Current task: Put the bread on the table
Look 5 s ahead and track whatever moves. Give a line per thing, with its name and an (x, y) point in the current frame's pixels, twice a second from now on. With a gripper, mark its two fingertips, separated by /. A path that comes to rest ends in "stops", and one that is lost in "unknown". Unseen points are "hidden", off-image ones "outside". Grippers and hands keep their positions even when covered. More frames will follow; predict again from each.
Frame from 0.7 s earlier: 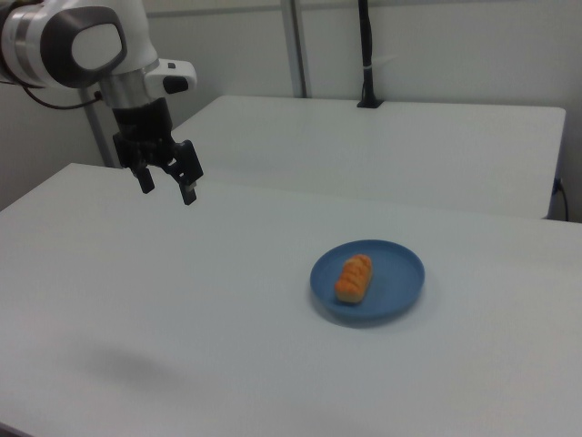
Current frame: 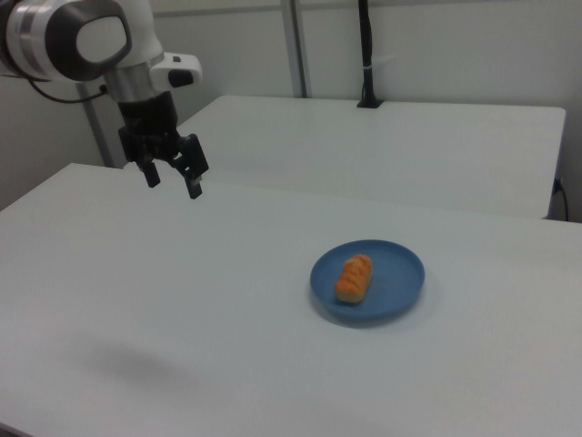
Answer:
golden braided bread loaf: (354, 279) (354, 279) (354, 279) (354, 279) (353, 279) (352, 268) (350, 258) (341, 293) (332, 328) (326, 360) (328, 384)
gripper: (195, 195)/(157, 185) (274, 197)/(235, 187) (349, 229)/(306, 223) (373, 263)/(333, 256) (373, 284)/(339, 277) (368, 280)/(348, 276) (366, 251)/(345, 248) (358, 250)/(337, 246) (347, 313)/(325, 306) (343, 376)/(320, 369) (347, 395)/(317, 385)

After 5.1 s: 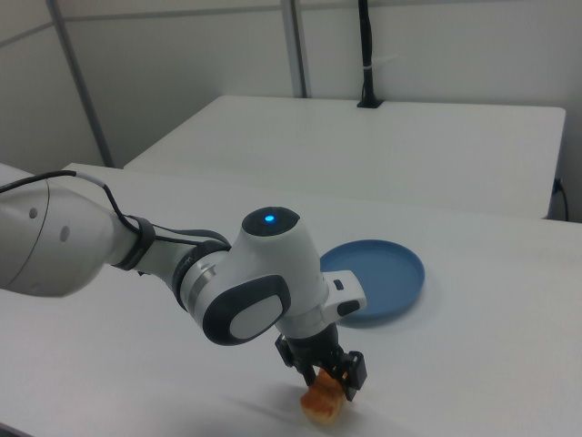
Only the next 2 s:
gripper: (349, 395)/(314, 383) (357, 385)/(310, 370) (330, 286)/(285, 273) (237, 219)/(200, 209) (177, 189)/(138, 181)

